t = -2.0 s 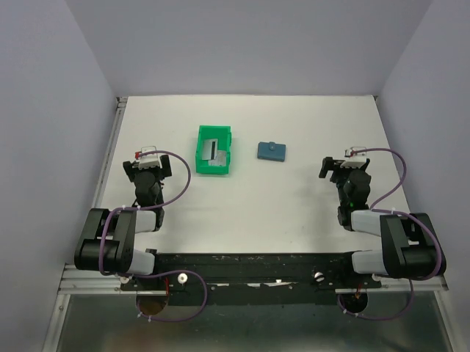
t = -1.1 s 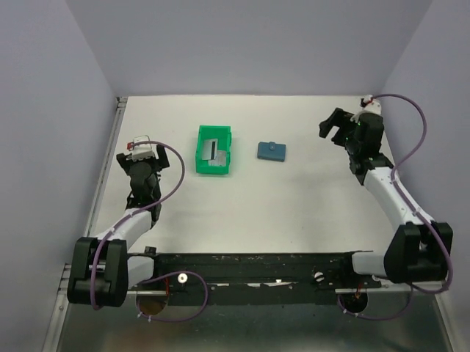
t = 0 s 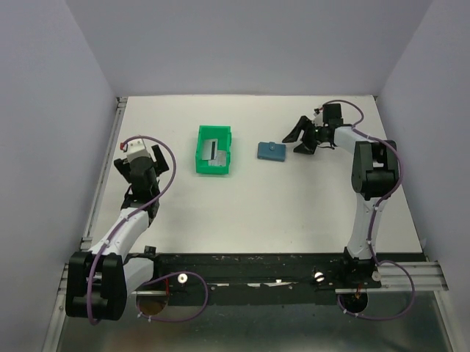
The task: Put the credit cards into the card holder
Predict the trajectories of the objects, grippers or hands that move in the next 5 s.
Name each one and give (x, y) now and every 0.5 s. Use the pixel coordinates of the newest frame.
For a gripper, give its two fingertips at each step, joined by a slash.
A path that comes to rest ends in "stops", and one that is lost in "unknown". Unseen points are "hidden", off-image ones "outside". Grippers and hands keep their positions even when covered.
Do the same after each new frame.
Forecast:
blue card holder: (272, 151) (272, 151) (271, 151) (270, 151) (270, 153) (273, 161) (277, 169) (279, 176) (279, 178) (278, 180) (275, 181)
robot's left gripper: (133, 162)/(156, 154) (135, 164)/(158, 155) (136, 165)/(158, 156) (141, 167)/(162, 157) (177, 173)/(192, 165) (223, 183)/(232, 178) (250, 183)/(256, 180) (265, 182)/(271, 180) (268, 181)/(272, 180) stops
robot's right gripper: (284, 142)/(294, 151) (279, 141)/(288, 149) (276, 150)/(280, 153) (278, 154)/(278, 154) (283, 156)/(283, 156) (289, 175)/(289, 175) (295, 176)/(295, 176) (295, 180)/(295, 180) (295, 182)/(295, 182) (294, 185)/(294, 185) (296, 182)/(300, 184)

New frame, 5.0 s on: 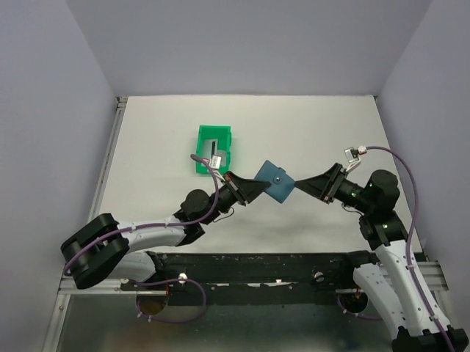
blue card holder: (275, 181) (270, 179) (266, 187) (269, 193) (269, 194) (268, 193) (267, 192) (268, 192) (267, 193) (264, 200) (260, 205)
robot's left gripper: (270, 182)/(270, 182) (269, 172)/(269, 172) (262, 188)/(262, 188) (267, 191)/(267, 191) (269, 192)/(269, 192) (266, 190)/(266, 190) (265, 190)/(265, 190) (266, 190)/(266, 190) (266, 192)/(266, 192) (261, 192)/(263, 192) (234, 200)/(248, 202)
robot's right gripper: (296, 182)/(299, 185) (300, 188)/(307, 188) (282, 190)/(290, 189) (272, 190)/(282, 189) (269, 190)/(279, 189) (279, 188)/(285, 188) (286, 179)/(299, 179) (272, 187)/(283, 186) (276, 190)/(279, 190) (277, 198)/(277, 198) (275, 198)/(288, 197)

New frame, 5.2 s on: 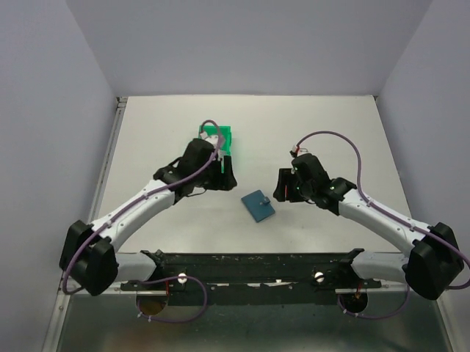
green plastic bin: (214, 150) (214, 150) (214, 150) (213, 152) (218, 163) (218, 175) (211, 183) (214, 182) (216, 180) (218, 180) (221, 179)
grey card with black stripe: (210, 150) (210, 150) (210, 150) (211, 152) (217, 163) (216, 175) (207, 182) (209, 181) (210, 180) (212, 179) (215, 179)
light grey card: hidden (217, 158) (217, 158) (217, 161) (220, 172) (220, 184) (214, 192) (216, 190) (219, 188) (221, 187) (223, 187)
robot's left gripper: (221, 181)/(237, 183) (184, 163)/(199, 159) (190, 155)/(201, 152) (199, 160)/(201, 159) (203, 173)/(204, 172) (200, 182)/(202, 181) (191, 197)/(198, 195) (196, 197)/(203, 194) (205, 198)/(212, 195) (199, 195)/(208, 192) (200, 194)/(208, 192)
robot's right gripper: (275, 194)/(288, 194) (272, 192)/(286, 192) (271, 194)/(285, 193) (270, 196)/(284, 195) (264, 187)/(278, 186) (252, 177)/(265, 175) (230, 172)/(241, 169) (211, 173)/(221, 171) (212, 173)/(222, 172) (208, 170)/(217, 168) (211, 173)/(220, 171)

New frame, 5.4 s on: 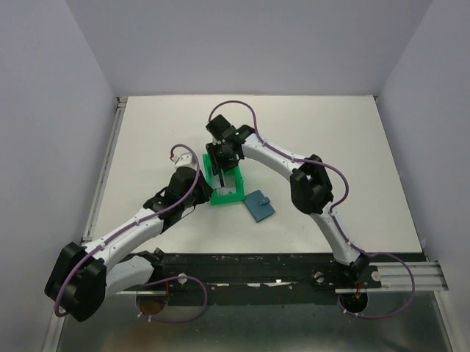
green plastic bin: (223, 178) (227, 177) (231, 177) (233, 175) (234, 175) (236, 175) (237, 175) (234, 177) stops
grey card with black stripe: (217, 178) (222, 176) (226, 175) (228, 175) (228, 175) (230, 174) (231, 175) (229, 177) (227, 179) (228, 182) (228, 185)
light grey card: (225, 186) (229, 185) (233, 184) (236, 183) (236, 183) (238, 183) (239, 183) (238, 185) (237, 186) stops
robot's left gripper: (208, 189)/(213, 188) (211, 188)/(215, 187) (212, 187)/(215, 186) (216, 187)/(218, 187) stops
robot's right gripper: (215, 174)/(224, 171) (218, 173)/(228, 170) (221, 174)/(232, 172) (220, 175)/(232, 172) (221, 174)/(234, 170) (225, 173)/(238, 169) (228, 174)/(239, 170) (229, 175)/(234, 174) (223, 177)/(226, 176) (221, 182)/(224, 181) (221, 187)/(224, 186)

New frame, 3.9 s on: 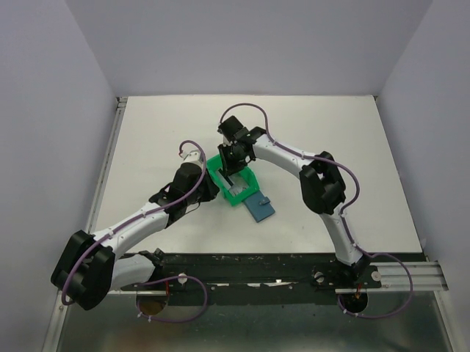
green plastic bin: (233, 178) (233, 179) (233, 180) (232, 180) (231, 180) (229, 180) (229, 180) (229, 180) (226, 175) (219, 170) (212, 166)
grey card with black stripe: (227, 178) (228, 181) (228, 185) (229, 184) (231, 178) (233, 171) (264, 164) (274, 174) (278, 175) stops
light grey card: (237, 186) (237, 187) (236, 188) (236, 188) (235, 187) (234, 186) (234, 186) (234, 186) (229, 182) (223, 176) (216, 170)
robot's left gripper: (217, 188)/(219, 188) (217, 189)/(219, 189) (217, 190)/(219, 190) (217, 190)/(219, 190) (217, 191)/(219, 191) (209, 186)/(211, 185) (204, 164)/(205, 163) (234, 164)/(236, 164) (217, 164)/(217, 164) (201, 146)/(201, 146) (209, 144)/(215, 142)
robot's right gripper: (224, 176)/(227, 175) (221, 181)/(224, 181) (221, 187)/(224, 186) (224, 190)/(228, 189) (227, 190)/(227, 190) (237, 175)/(237, 175) (269, 166)/(269, 166) (277, 178)/(277, 178) (281, 180)/(281, 180) (283, 185)/(283, 185) (285, 181)/(285, 181)

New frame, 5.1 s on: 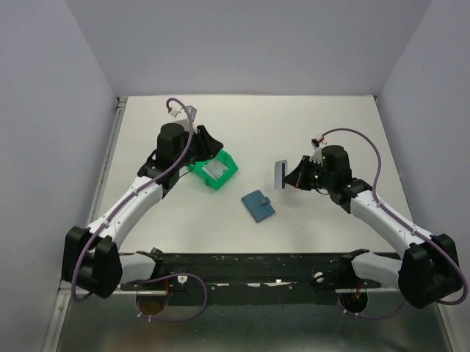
grey card with black stripe: (281, 175) (270, 172) (259, 170) (258, 172) (259, 175) (260, 177) (261, 180) (261, 184) (260, 184) (257, 193) (250, 207)
silver printed card: hidden hidden (257, 169) (258, 171) (259, 173) (260, 174) (261, 176) (260, 179) (261, 178) (265, 176) (272, 173)
robot's left gripper: (215, 144)/(222, 143) (234, 164)/(241, 164) (248, 172)/(254, 173) (258, 168)/(260, 168) (262, 169)/(262, 169) (262, 173)/(262, 173) (263, 173)/(263, 173) (262, 176)/(262, 176) stops
robot's right gripper: (283, 180)/(283, 180) (268, 174)/(268, 174) (265, 175)/(265, 175) (264, 178)/(264, 178) (264, 180)/(265, 181) (266, 179)/(267, 179) (266, 174)/(268, 174) (267, 171)/(268, 171) (268, 169)/(268, 169) (273, 166)/(273, 166) (286, 163)/(286, 163)

